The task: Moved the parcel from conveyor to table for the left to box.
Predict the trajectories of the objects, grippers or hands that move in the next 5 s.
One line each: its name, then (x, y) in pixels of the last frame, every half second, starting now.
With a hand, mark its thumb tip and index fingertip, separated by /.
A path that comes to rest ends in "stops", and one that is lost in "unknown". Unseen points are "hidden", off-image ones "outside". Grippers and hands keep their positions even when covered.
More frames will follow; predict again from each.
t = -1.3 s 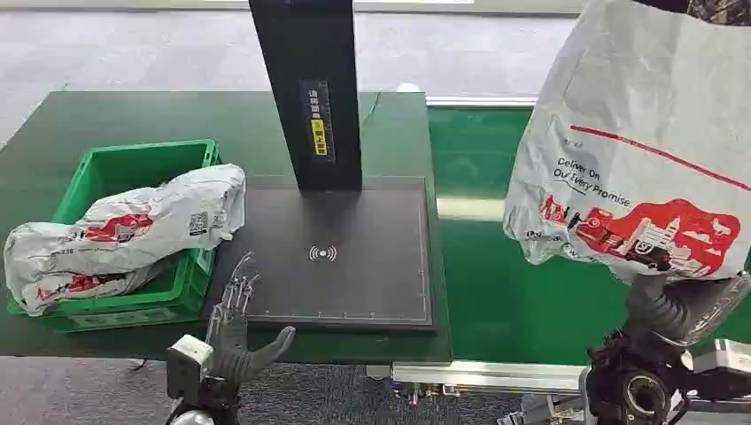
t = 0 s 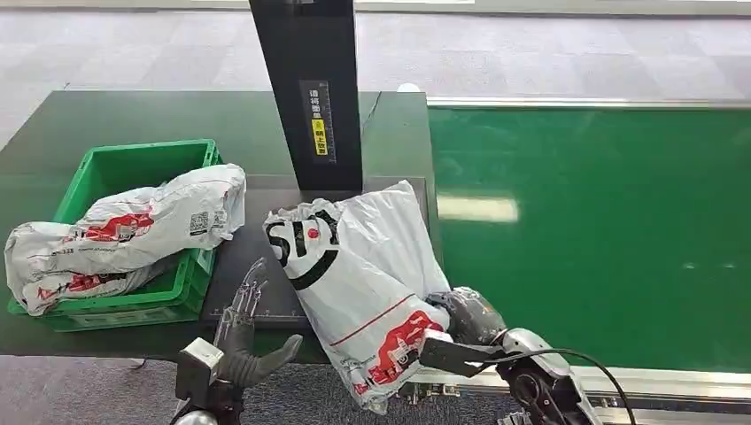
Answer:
white plastic mailer parcel with red and black print: (358, 283) (369, 287) (372, 288) (367, 281) (369, 276) (371, 280) (348, 270) (290, 239) (193, 204) (95, 169) (62, 169)
left robot hand: (297, 338)/(264, 282) (287, 325)/(243, 271) (290, 309)/(241, 255) (332, 318)/(309, 264) (376, 348)/(391, 308) (373, 344)/(387, 315) (344, 335)/(355, 305) (288, 316)/(301, 281) (205, 255)/(206, 226) (122, 195)/(111, 171) (100, 178)/(86, 156)
right robot hand: (429, 302)/(441, 297) (442, 293)/(462, 246) (447, 294)/(474, 216) (440, 299)/(468, 216) (435, 294)/(461, 214) (437, 297)/(464, 220) (441, 301)/(469, 225) (446, 303)/(474, 228) stops

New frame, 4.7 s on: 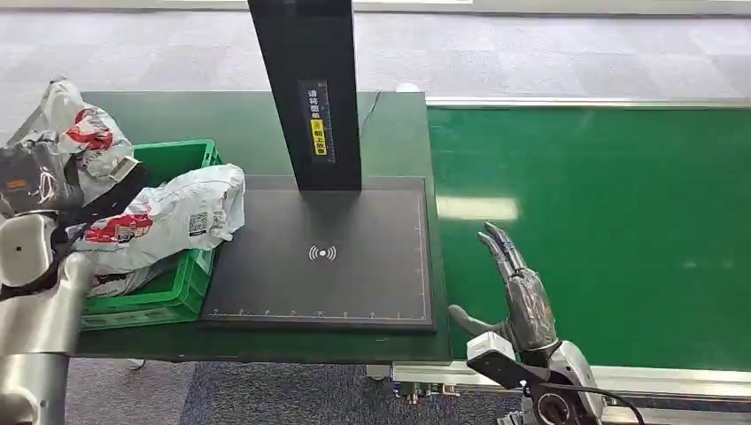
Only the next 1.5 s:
white plastic mailer parcel with red and black print: (56, 155) (65, 178) (91, 191) (115, 193)
left robot hand: (89, 171)/(73, 149) (108, 183)/(95, 161) (148, 188)/(135, 166) (173, 193)/(160, 173)

